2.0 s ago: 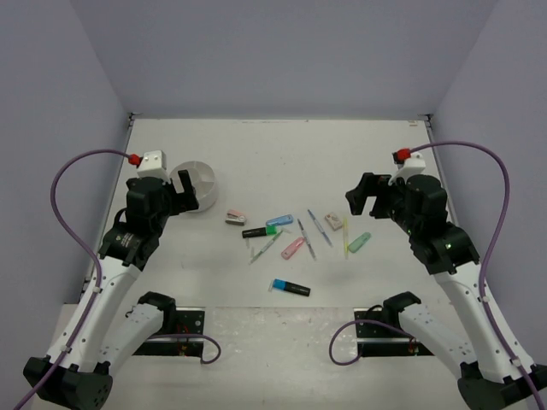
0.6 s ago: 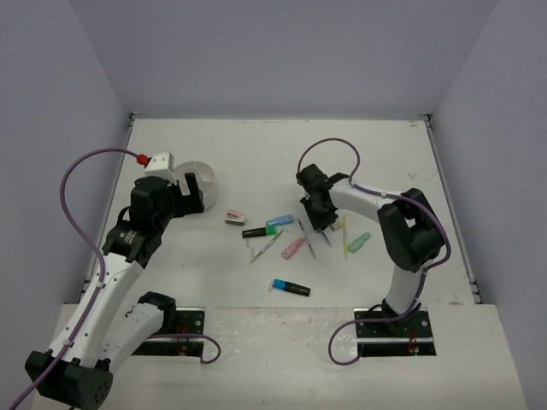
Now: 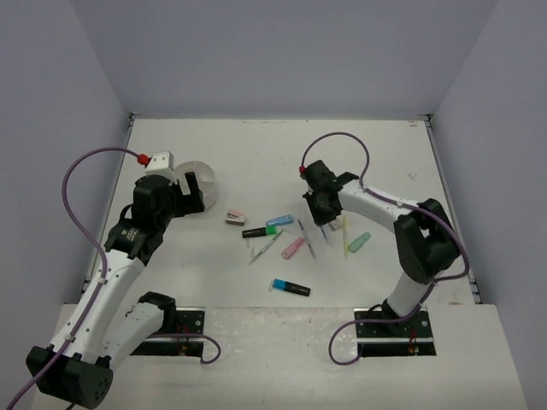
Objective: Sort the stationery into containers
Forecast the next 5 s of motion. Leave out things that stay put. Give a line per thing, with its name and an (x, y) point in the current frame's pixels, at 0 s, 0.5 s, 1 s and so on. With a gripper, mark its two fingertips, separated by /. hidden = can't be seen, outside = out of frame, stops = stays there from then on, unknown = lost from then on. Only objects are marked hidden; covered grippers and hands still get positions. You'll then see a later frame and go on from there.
blue pen: (320, 225) (332, 199) (336, 203) (335, 205) (334, 205) (325, 210) (288, 232) (288, 227) (289, 222) (291, 217) (290, 212)
clear pen cap: (252, 252) (252, 252) (252, 252) (252, 252) hidden hidden (277, 157) (287, 174) (290, 182) stops
robot's left gripper: (169, 197)/(201, 193) (198, 200)/(230, 198) (243, 238)/(256, 240) (249, 247)/(255, 247) (253, 248)/(255, 248) (256, 238)/(257, 238) (276, 149)/(276, 150) (291, 170)/(292, 170) (291, 177)/(291, 178) stops
robot's right gripper: (320, 224)/(321, 223) (331, 200)/(333, 200) (336, 204)/(338, 204) (335, 206)/(337, 206) (335, 207)/(337, 206) (324, 211)/(326, 210) (288, 233)/(288, 232) (287, 228)/(287, 227) (288, 224)/(288, 223) (290, 220)/(290, 219) (290, 214)/(291, 213)

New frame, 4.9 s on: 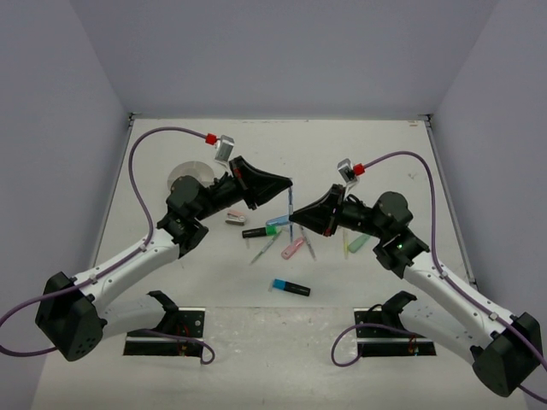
blue pen: (291, 214) (289, 203) (289, 198) (290, 201) (290, 203) (290, 210) (290, 210) (285, 199) (283, 190) (272, 175) hidden
clear pen cap: (290, 184) (288, 174) (288, 171) (291, 175) (290, 179) (288, 184) (288, 185) (282, 173) (279, 165) (269, 150) hidden
robot's left gripper: (290, 180)/(291, 180) (286, 176)/(288, 178) (289, 179)/(290, 182) (293, 186)/(293, 187) (289, 174)/(296, 188) (287, 171)/(291, 178) (293, 180)/(293, 180) (284, 170)/(284, 170) (281, 161)/(282, 162) (239, 126)/(240, 126) (171, 128)/(172, 128)
robot's right gripper: (290, 215)/(291, 214) (287, 204)/(288, 203) (288, 201)/(288, 200) (285, 203)/(287, 197) (282, 202)/(282, 201) (282, 210)/(283, 209) (283, 209)/(283, 209) (277, 195)/(277, 194) (275, 191)/(276, 189) (281, 197)/(299, 177) (293, 209)/(312, 188)

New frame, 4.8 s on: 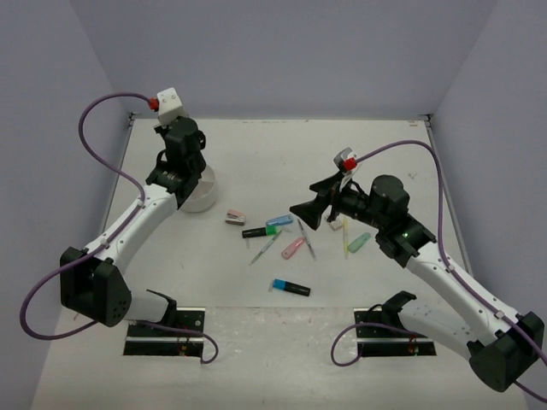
grey-purple pen: (307, 239) (307, 239) (307, 239) (307, 239) (307, 239) (307, 239) (311, 232) (333, 205) (351, 207) (357, 211) (358, 212)
robot's left gripper: (176, 122)/(177, 122) (170, 141)/(170, 141) (164, 154)/(191, 140) (192, 155)/(221, 147) (195, 191)/(226, 192) (194, 201)/(225, 204) (205, 191)/(235, 197) (272, 188)/(288, 213) (296, 213)/(298, 223) (291, 229)/(291, 232) (288, 227)/(289, 233)
robot's right gripper: (291, 207)/(309, 186) (295, 211)/(312, 189) (297, 218)/(315, 199) (319, 233)/(328, 231) (311, 235)/(317, 234) (307, 238)/(311, 237) (308, 238)/(309, 238) (335, 202)/(336, 202) (354, 210)/(355, 210) (359, 212)/(360, 212) (358, 212)/(359, 212)

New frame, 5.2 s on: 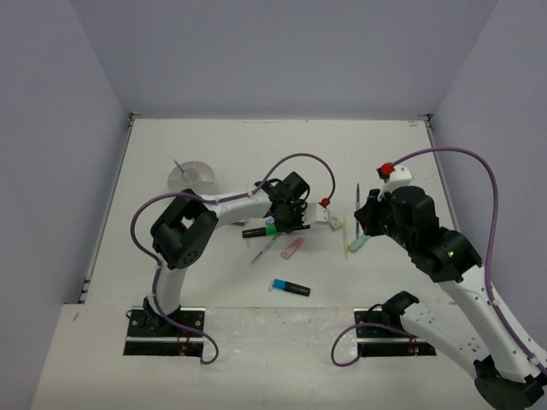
grey-purple pen: (357, 212) (356, 212) (356, 212) (356, 212) (356, 212) (355, 211) (349, 209) (305, 213) (285, 203) (278, 201) (276, 199)
clear pen cap: hidden hidden hidden hidden hidden hidden hidden (269, 139) (272, 157) (272, 161) (273, 165)
robot's left gripper: (289, 225)/(290, 232) (290, 222)/(291, 231) (289, 216)/(291, 227) (290, 216)/(293, 228) (289, 217)/(290, 224) (289, 220)/(289, 220) (298, 172)/(298, 172) (277, 147)/(277, 148) (272, 156)/(272, 156) (272, 156)/(272, 156) (273, 161)/(273, 161)
robot's right gripper: (358, 212)/(359, 212) (356, 213)/(357, 213) (356, 213)/(357, 213) (356, 213)/(357, 213) (357, 213)/(358, 213) (358, 213)/(359, 212) (348, 211)/(348, 210) (295, 212)/(296, 212) (282, 202)/(282, 202) (278, 203)/(278, 202) (276, 201)/(276, 201)

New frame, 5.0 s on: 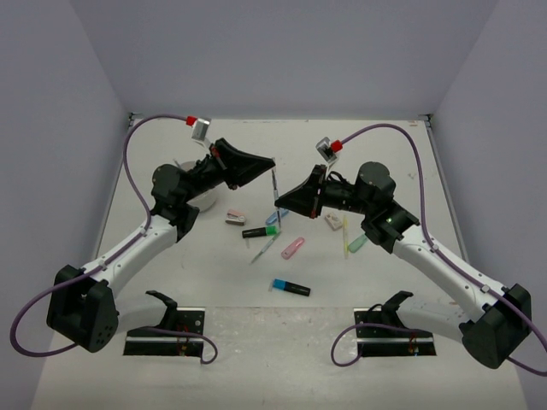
grey-purple pen: (276, 199) (276, 197) (274, 192) (274, 177) (274, 178) (274, 178) (274, 185) (274, 186) (272, 181) (259, 166) (231, 149)
clear pen cap: (273, 165) (274, 166) (274, 165) (274, 150) (274, 152) (273, 152) (271, 161) (271, 161) (266, 156) (249, 144) (239, 122)
robot's left gripper: (273, 161)/(273, 161) (273, 163)/(273, 163) (274, 162)/(274, 162) (276, 167)/(276, 169) (277, 172)/(277, 172) (270, 155)/(277, 178) (270, 144)/(277, 160) (278, 158)/(279, 159) (274, 153)/(275, 154) (264, 150)/(265, 151) (215, 109)/(216, 109)
robot's right gripper: (276, 201)/(276, 201) (275, 198)/(275, 198) (272, 192)/(273, 192) (274, 181)/(274, 180) (267, 189)/(270, 182) (266, 188)/(266, 187) (267, 197)/(267, 196) (267, 197)/(267, 196) (265, 187)/(265, 186) (263, 186)/(263, 184) (282, 206)/(298, 180)

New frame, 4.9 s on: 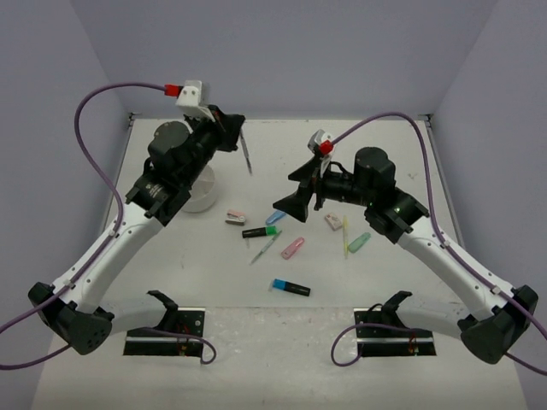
grey-purple pen: (244, 146) (179, 160) (181, 169) hidden hidden (181, 173) stops
yellow pen: (345, 237) (345, 237) (345, 237) (345, 237) (345, 237) (345, 237) (344, 237) (345, 232) (352, 210) (350, 212) (349, 215)
clear pen cap: (239, 122) hidden hidden hidden hidden (174, 163) stops
robot's left gripper: (241, 115)/(242, 116) (166, 128)/(167, 128) (168, 143)/(173, 141) (169, 150)/(197, 140) (167, 172)/(198, 170) (177, 198)/(206, 197) (170, 198)/(200, 193) (185, 193)/(213, 192) (240, 215)/(267, 223) (266, 271)/(275, 275) (263, 280)/(269, 282)
robot's right gripper: (274, 203)/(288, 176) (293, 221)/(307, 193) (295, 228)/(309, 201) (304, 201)/(324, 195) (335, 224)/(345, 224) (341, 232)/(349, 232) (342, 236)/(345, 236) (345, 229)/(345, 229) (353, 208)/(354, 208) (349, 211)/(350, 211) (348, 212)/(349, 212)

